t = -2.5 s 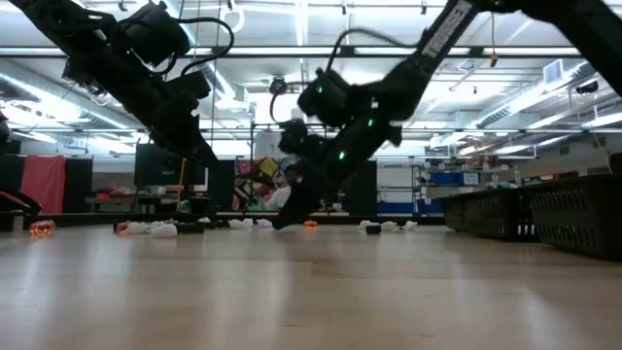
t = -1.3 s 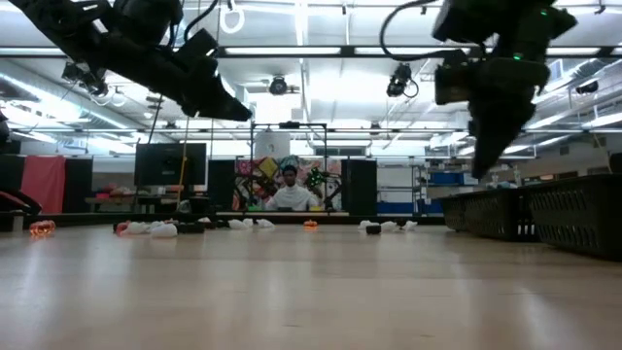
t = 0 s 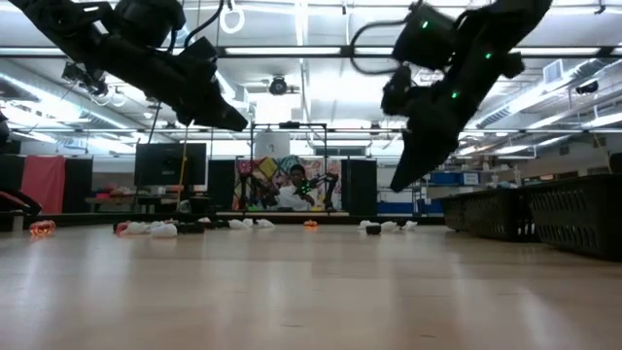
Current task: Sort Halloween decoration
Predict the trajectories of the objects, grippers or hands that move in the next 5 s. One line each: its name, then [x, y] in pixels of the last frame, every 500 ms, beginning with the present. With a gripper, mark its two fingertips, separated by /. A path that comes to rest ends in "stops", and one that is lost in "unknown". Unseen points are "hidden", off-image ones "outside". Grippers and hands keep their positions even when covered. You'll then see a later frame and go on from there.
black decoration: [373, 229] [373, 229] [391, 229] [393, 229] [393, 214] [393, 190] hidden hidden hidden hidden hidden
robot's left gripper: [243, 127]/[247, 125] [237, 139]/[240, 136] [236, 140]/[239, 138] [236, 141]/[239, 138] [236, 140]/[239, 138] [247, 121]/[250, 119] [258, 90]/[261, 87] [259, 84]/[262, 82] [247, 121]/[251, 117] [231, 145]/[234, 141] [229, 146]/[230, 142]
robot's right gripper: [391, 191]/[394, 192] [370, 218]/[373, 217] [380, 240]/[378, 238] [402, 237]/[400, 235] [392, 228]/[392, 228] [447, 161]/[444, 165] [586, 112]/[581, 119] [614, 117]/[601, 134] [422, 159]/[421, 163] [393, 213]/[390, 211] [391, 237]/[389, 234]

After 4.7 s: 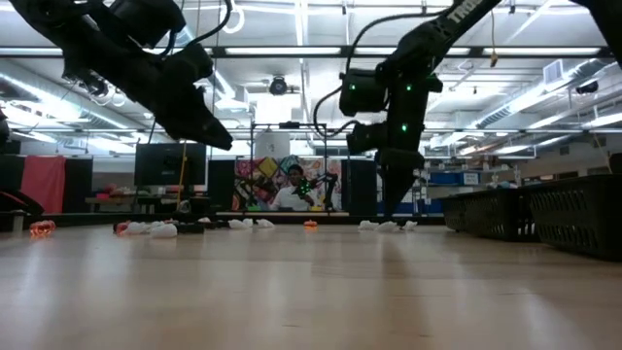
white ghost decoration: [388, 227] [387, 226] [386, 216] [416, 179] [464, 153] hidden hidden hidden hidden hidden hidden
black decoration: [401, 225] [401, 225] [401, 225] [401, 225] [401, 225] [401, 225] [401, 225] [401, 225] [403, 208] [405, 186] [436, 164]
robot's left gripper: [230, 146]/[232, 141] [229, 146]/[230, 142] [229, 147]/[230, 142] [230, 145]/[231, 141] [238, 135]/[238, 131] [240, 131]/[240, 128] stops
robot's right gripper: [387, 217]/[386, 214] [392, 237]/[390, 235] [390, 221]/[389, 221] [413, 179]/[411, 182] [498, 151]/[494, 155] [510, 151]/[505, 156] [412, 185]/[413, 186] [395, 213]/[397, 211] [400, 232]/[401, 230] [395, 217]/[395, 218] [441, 150]/[439, 156]

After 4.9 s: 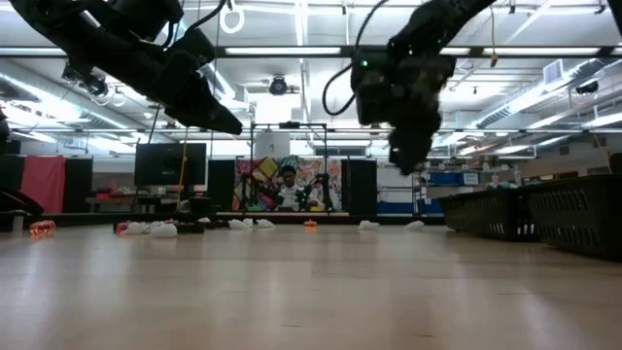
black decoration: [406, 169] [554, 146] hidden hidden hidden hidden hidden hidden hidden hidden hidden
orange pumpkin decoration: [310, 224] [310, 224] [310, 224] [310, 224] [310, 224] [310, 224] [310, 224] [308, 224] [303, 224] [296, 225] [296, 225]
robot's right gripper: [408, 165]/[407, 170] [560, 141]/[555, 150] [550, 155]/[541, 168] [355, 182]/[356, 183] [290, 199]/[295, 199] [295, 209]/[306, 208] [297, 214]/[308, 213] [303, 220]/[313, 220] [317, 223]/[318, 220] [298, 207]/[307, 206] [298, 201]/[310, 202]

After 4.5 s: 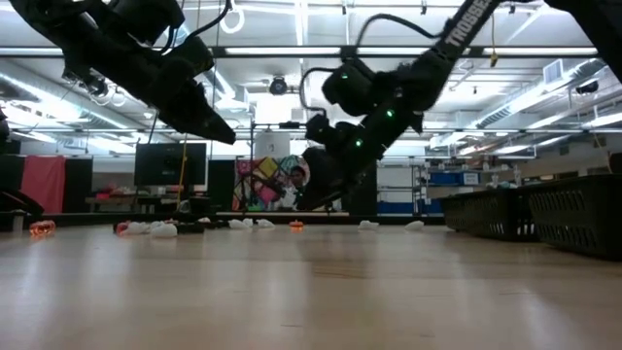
robot's left gripper: [234, 140]/[234, 137] [237, 135]/[238, 132] [240, 130]/[241, 127] stops
robot's right gripper: [298, 207]/[307, 206] [298, 201]/[310, 202] [286, 212]/[300, 210] [272, 229]/[287, 227] [271, 235]/[282, 232] [273, 232]/[280, 230] [285, 205]/[291, 204] [353, 163]/[354, 164] [447, 180]/[447, 179] [461, 189]/[464, 187] [389, 177]/[397, 179]

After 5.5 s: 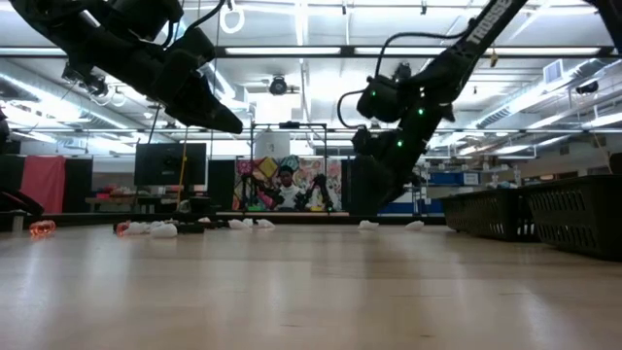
white ghost decoration: [368, 225] [368, 225] [367, 225] [371, 212] [438, 171] [506, 160] hidden hidden hidden hidden hidden
robot's left gripper: [241, 129]/[242, 126] [241, 129]/[242, 126] [240, 130]/[241, 127] [240, 130]/[241, 127] [240, 130]/[241, 127] [241, 130]/[241, 127] [240, 132]/[240, 129] [224, 190]/[225, 188] [191, 206]/[187, 210] [196, 230]/[194, 236] [194, 234]/[193, 236]
robot's right gripper: [362, 214]/[370, 214] [359, 225]/[367, 225] [360, 230]/[363, 230] [366, 213]/[368, 214] [437, 168]/[437, 172] [514, 161]/[512, 166] [397, 137]/[399, 143] [322, 136]/[325, 141] [313, 164]/[316, 168] stops

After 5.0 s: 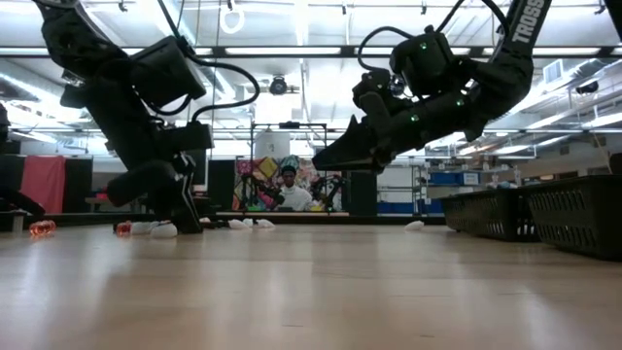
black decoration: [191, 228] [236, 188] [296, 150] [411, 126] [523, 120] [589, 159] hidden hidden hidden hidden hidden
robot's left gripper: [194, 234]/[193, 236] [221, 211]/[221, 211] [300, 144]/[300, 143] [428, 116]/[429, 115] [553, 103]/[555, 101] [611, 128]/outside [507, 110]/[516, 99] [309, 161]/[310, 158] [188, 200]/[182, 199] [182, 216]/[175, 220] [178, 240]/[173, 244]
robot's right gripper: [312, 162]/[315, 166] [332, 133]/[334, 137] [371, 98]/[375, 101] [413, 63]/[418, 66] [422, 57]/[427, 60] [422, 60]/[427, 64] [424, 66]/[428, 69] [399, 74]/[403, 79] [369, 102]/[372, 106] [362, 105]/[366, 109] [362, 102]/[366, 106]

